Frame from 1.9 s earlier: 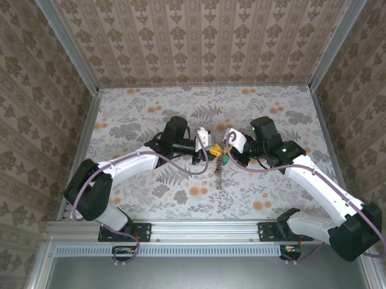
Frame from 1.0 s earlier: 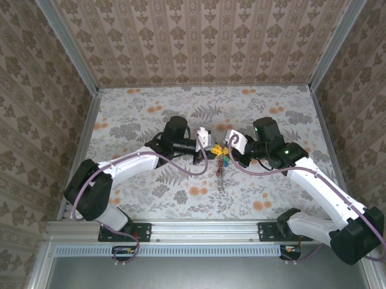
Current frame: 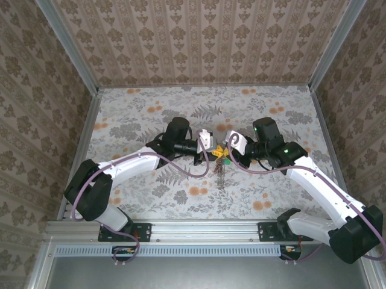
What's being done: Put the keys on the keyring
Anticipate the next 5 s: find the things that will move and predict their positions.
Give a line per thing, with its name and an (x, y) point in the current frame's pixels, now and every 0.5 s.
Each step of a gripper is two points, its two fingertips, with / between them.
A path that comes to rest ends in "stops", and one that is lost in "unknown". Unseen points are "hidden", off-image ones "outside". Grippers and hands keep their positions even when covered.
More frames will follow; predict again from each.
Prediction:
large metal keyring with keys: (221, 166) (222, 163) (223, 162) (223, 162) (220, 164) (221, 163) (217, 166) (204, 160) (207, 165) (213, 169) (214, 165)
key with green tag: (226, 161) (224, 158) (223, 156) (223, 156) (224, 157) (223, 158) (217, 161) (202, 155) (205, 159) (211, 162) (213, 158)
robot's left gripper: (223, 153)/(223, 155) (222, 151)/(222, 151) (223, 149)/(223, 149) (223, 148)/(223, 148) (222, 148)/(222, 148) (221, 151)/(221, 151) (213, 153)/(213, 153) (198, 146)/(198, 146) (200, 151)/(200, 151) (208, 153)/(208, 153) (212, 149)/(212, 149)
robot's right gripper: (224, 154)/(224, 153) (227, 159)/(229, 155) (231, 152)/(233, 148) (225, 149)/(226, 146) (224, 149)/(225, 147) (230, 151)/(233, 145) (233, 150)/(238, 143) (232, 150)/(238, 143) (225, 155)/(230, 149) (216, 164)/(220, 158) (219, 162)/(221, 159)

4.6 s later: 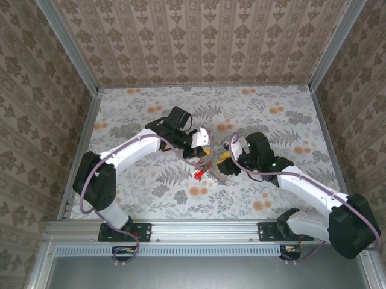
large metal keyring with keys: (214, 169) (214, 164) (213, 159) (210, 158) (211, 159) (226, 155) (232, 166) stops
key with green tag: (212, 162) (214, 157) (215, 153) (212, 151) (216, 154) (232, 155) (241, 165) stops
robot's left gripper: (209, 153)/(209, 153) (213, 148)/(213, 148) (213, 141)/(215, 148) (185, 115)/(195, 122) (178, 115)/(188, 122) (176, 115)/(187, 122) (174, 114)/(189, 123) (169, 115)/(185, 125) (156, 113)/(176, 123) (136, 119)/(159, 126) (124, 133)/(147, 135)
robot's right gripper: (216, 164)/(220, 158) (219, 162)/(221, 160) (222, 161)/(222, 160) (216, 158)/(216, 158) (216, 151)/(216, 151) (233, 155)/(233, 155) (239, 167)/(241, 169) (245, 173)/(250, 177) (264, 151)/(279, 155) (263, 146)/(286, 145) (252, 140)/(273, 136)

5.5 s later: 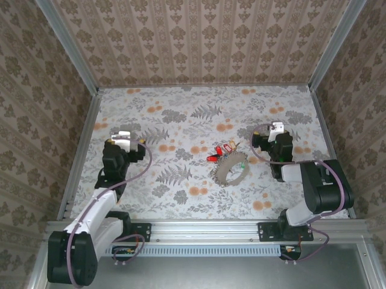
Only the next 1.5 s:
robot's left gripper: (116, 139)/(139, 141) (126, 140)/(147, 144) (124, 137)/(144, 141) (118, 135)/(139, 136)

